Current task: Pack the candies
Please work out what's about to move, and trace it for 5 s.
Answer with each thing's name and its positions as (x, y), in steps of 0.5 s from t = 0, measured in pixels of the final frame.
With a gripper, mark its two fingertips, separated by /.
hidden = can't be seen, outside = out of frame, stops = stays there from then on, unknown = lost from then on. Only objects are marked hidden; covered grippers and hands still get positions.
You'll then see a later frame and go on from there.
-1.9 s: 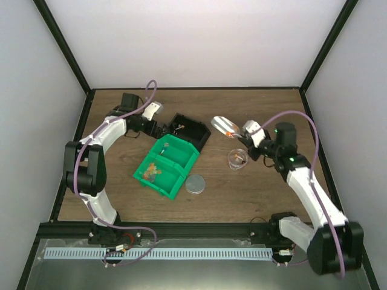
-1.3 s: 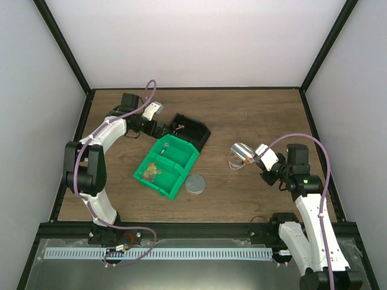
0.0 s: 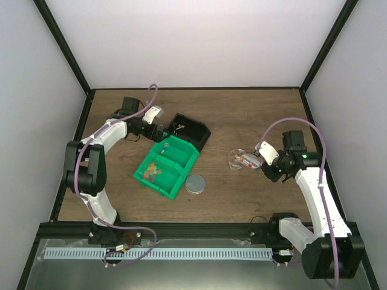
metal scoop: (251, 161) (252, 161) (235, 156) (199, 157) (180, 173) (177, 171) (178, 169) (177, 167) (172, 165) (166, 164) (164, 164)
joined green and black bins: (173, 155) (173, 155) (173, 155) (173, 155) (173, 155) (174, 151) (176, 148) (176, 147) (176, 147) (178, 149) (179, 150)
robot's left gripper: (156, 127)/(169, 135) (155, 128)/(169, 136) (146, 133)/(160, 140) (138, 147)/(152, 153) (137, 148)/(152, 153) (136, 147)/(151, 152) (139, 148)/(153, 154) (141, 152)/(150, 158) (145, 158)/(151, 163) stops
robot's right gripper: (263, 167)/(264, 166) (264, 168)/(265, 166) (252, 153)/(252, 151) (203, 165)/(203, 164) (188, 182)/(188, 180) (189, 173)/(189, 172) (188, 170)/(189, 168) (188, 168)/(189, 167) (184, 167)/(184, 166) (178, 165)/(178, 164) (175, 167)/(176, 166)

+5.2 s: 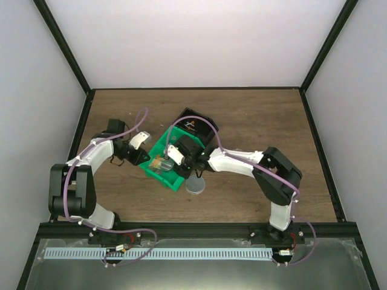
metal scoop: (165, 164) (167, 166) (170, 166) (172, 163) (176, 156) (201, 153) (225, 151) (246, 151) (247, 156) (249, 161) (250, 162)
robot's left gripper: (148, 158)/(150, 159) (148, 158)/(150, 160) (147, 160)/(150, 162) (146, 159)/(150, 161) (143, 155)/(151, 160) (143, 152)/(152, 156) (144, 148)/(153, 152) (145, 147)/(154, 152) stops
robot's right gripper: (175, 168)/(176, 166) (177, 170)/(178, 169) (179, 168)/(179, 167) (182, 172)/(183, 170) (187, 164)/(188, 163) (214, 156)/(215, 155) (244, 150)/(245, 149) (257, 160)/(258, 159) (258, 170)/(259, 169) (259, 169)/(260, 168) (261, 169)/(262, 168)

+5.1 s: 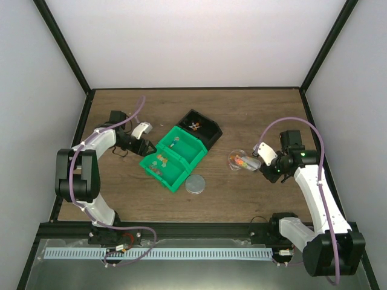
metal scoop: (250, 163) (252, 163) (237, 162) (222, 160) (196, 169) (179, 173) (185, 165) (189, 163) (186, 162) (181, 161) (179, 160)
joined green and black bins: (181, 150) (181, 150) (181, 150) (181, 150) (181, 150) (181, 150) (185, 146) (188, 144) stops
round silver lid: (195, 184) (195, 184) (195, 184) (195, 184) (195, 184) (195, 184) (195, 184) (196, 184) (200, 185) (204, 187) (204, 187)
robot's left gripper: (148, 147)/(156, 151) (148, 145)/(156, 149) (148, 146)/(156, 150) (148, 147)/(156, 151) (145, 150)/(154, 153) (144, 153)/(153, 156) (149, 156)/(158, 160) (156, 158)/(163, 162) (161, 160)/(167, 162) (164, 161)/(170, 163) (165, 162)/(170, 164)
robot's right gripper: (261, 170)/(262, 168) (263, 169)/(264, 168) (258, 163)/(259, 161) (253, 162)/(254, 161) (207, 173)/(208, 172) (186, 175)/(187, 173) (196, 167)/(197, 166) (198, 166)/(199, 165) (197, 166)/(198, 165) (192, 163)/(193, 162) (189, 165)/(190, 164)

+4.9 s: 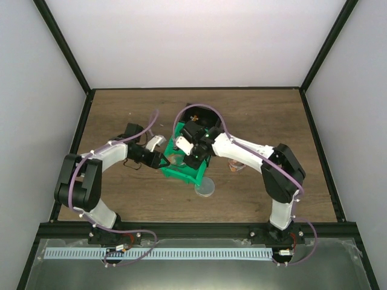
metal scoop: (178, 160) (180, 161) (179, 161) (178, 162) (178, 159) (180, 148) (205, 139) (240, 141) (248, 152) (250, 163) (251, 156)
robot's left gripper: (165, 162)/(170, 164) (163, 160)/(168, 163) (161, 160)/(166, 163) (159, 159)/(165, 161) (158, 157)/(164, 159) (156, 144)/(163, 147) (154, 141)/(162, 144) stops
robot's right gripper: (188, 163)/(189, 162) (187, 166)/(188, 165) (187, 167)/(187, 166) (187, 168)/(188, 167) (188, 167)/(188, 166) (192, 156)/(193, 155) (215, 145)/(216, 144) (253, 150)/(254, 148) (260, 164)/(261, 162) (263, 170)/(264, 169) (266, 169)/(266, 168)

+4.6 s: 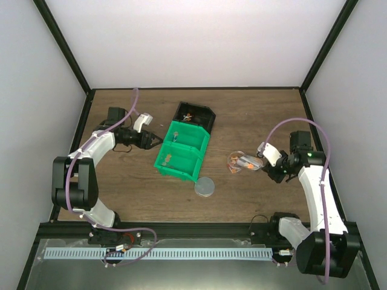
metal scoop: (250, 163) (251, 155) (252, 146) (252, 137) (249, 127) (248, 129) stops
joined green and black bins: (185, 141) (185, 141) (185, 141) (185, 141) (185, 141) (185, 141) (177, 139) (164, 134) (158, 132) stops
robot's left gripper: (154, 137)/(162, 141) (155, 138)/(162, 141) (154, 139)/(162, 142) (153, 142)/(161, 146) (159, 147)/(168, 153) (156, 148)/(166, 154) (145, 144)/(156, 150) (115, 132)/(128, 135) (111, 116)/(129, 122) (145, 119)/(159, 132) (191, 167)/(192, 187)
robot's right gripper: (264, 169)/(264, 168) (266, 169)/(267, 168) (266, 168)/(267, 166) (264, 146)/(265, 145) (256, 132)/(258, 132) (250, 138)/(257, 134) (246, 139)/(259, 129) (248, 155)/(257, 140) (251, 163)/(255, 144) (242, 168)/(244, 150) (234, 170)/(236, 153)

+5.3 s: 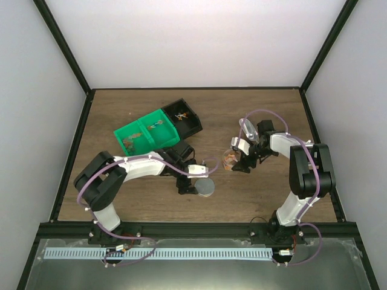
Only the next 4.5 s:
clear plastic jar: (231, 159) (230, 159) (230, 159) (216, 167) (199, 177) (186, 181) stops
round silver lid: (204, 187) (206, 186) (207, 187) (193, 180) (175, 172) (168, 173) (177, 177) (184, 178) (188, 179) (188, 180)
robot's left gripper: (197, 173)/(197, 193) (205, 175)/(204, 195) (208, 177)/(206, 196) (198, 169)/(198, 187) (173, 159)/(177, 177) (165, 164)/(170, 182) (172, 168)/(175, 187) (184, 168)/(187, 187) (187, 169)/(190, 188) (187, 169)/(190, 189)
robot's right gripper: (232, 169)/(235, 153) (231, 169)/(235, 153) (231, 169)/(234, 153) (224, 173)/(225, 157) (204, 184)/(203, 167) (190, 191)/(188, 173) (199, 179)/(199, 160) (206, 176)/(211, 165) stops

